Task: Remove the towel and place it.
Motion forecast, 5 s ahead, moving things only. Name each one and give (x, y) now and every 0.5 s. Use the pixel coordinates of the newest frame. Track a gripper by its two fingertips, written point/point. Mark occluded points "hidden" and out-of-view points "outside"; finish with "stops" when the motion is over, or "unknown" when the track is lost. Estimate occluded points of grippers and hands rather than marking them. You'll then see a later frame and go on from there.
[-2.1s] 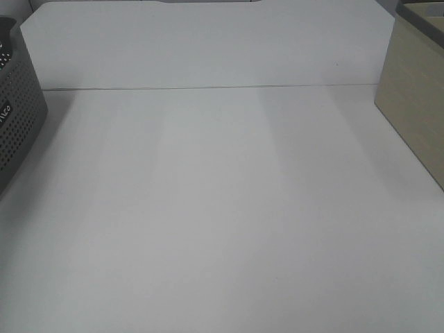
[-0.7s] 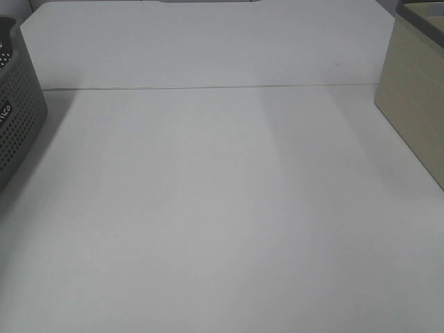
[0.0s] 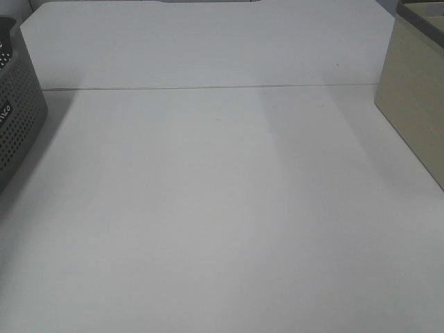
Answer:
blue towel: hidden hidden hidden hidden hidden (67, 56) (103, 71) (125, 74) (147, 78) stops
right gripper: outside outside outside outside outside outside outside outside (295, 119)/(322, 90) (254, 113)/(268, 84) (231, 155)/(244, 117)

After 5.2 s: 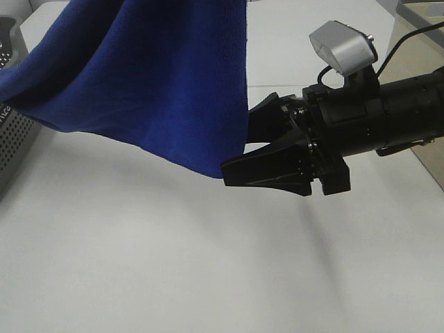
blue towel: (150, 79) (151, 79) (151, 79) (151, 79) (153, 79) (164, 73) (181, 62) (268, 92) (260, 86) (249, 83) (233, 68)
right gripper: (223, 173)/(235, 132) (222, 169)/(235, 129) (221, 167)/(235, 130) (220, 156)/(231, 130) (218, 139)/(225, 128) (248, 97)/(253, 92) (299, 37)/(303, 33) outside outside outside outside

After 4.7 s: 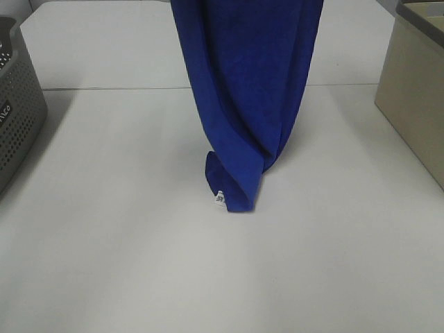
blue towel: (247, 83) (220, 55) (206, 53) (202, 76) (198, 99) (222, 34) (209, 39) (210, 71) (213, 107) (220, 146) (231, 189)
left gripper: outside outside outside outside outside outside outside outside outside (112, 184)/(117, 181) (112, 272)/(118, 269)
right gripper: outside outside outside outside outside outside outside outside outside (344, 177)/(350, 179) (373, 257)/(380, 259)

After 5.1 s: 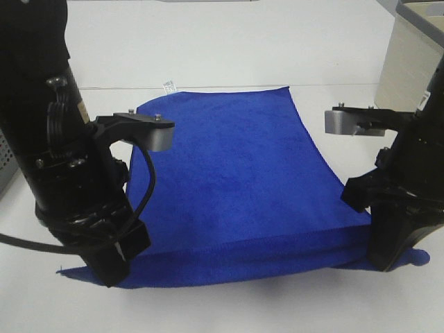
blue towel: (232, 194) (238, 212) (243, 229) (244, 231) stops

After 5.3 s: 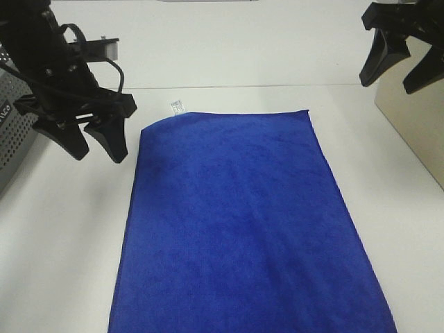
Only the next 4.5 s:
left gripper: (81, 157)/(120, 161) (75, 117)/(111, 114) (96, 118)/(128, 113) (110, 124)/(140, 118) (119, 131)/(147, 124) (128, 133)/(155, 125) (146, 132)/(165, 126) (167, 130)/(176, 127) (176, 130)/(179, 129) (171, 125)/(175, 123)
right gripper: (364, 85)/(407, 92) (316, 84)/(347, 90) (301, 106)/(329, 111) (299, 119)/(325, 123) (298, 124)/(324, 128) (299, 125)/(324, 128) (297, 124)/(315, 127) (295, 124)/(304, 126) (294, 123)/(298, 126) (297, 112)/(300, 113)

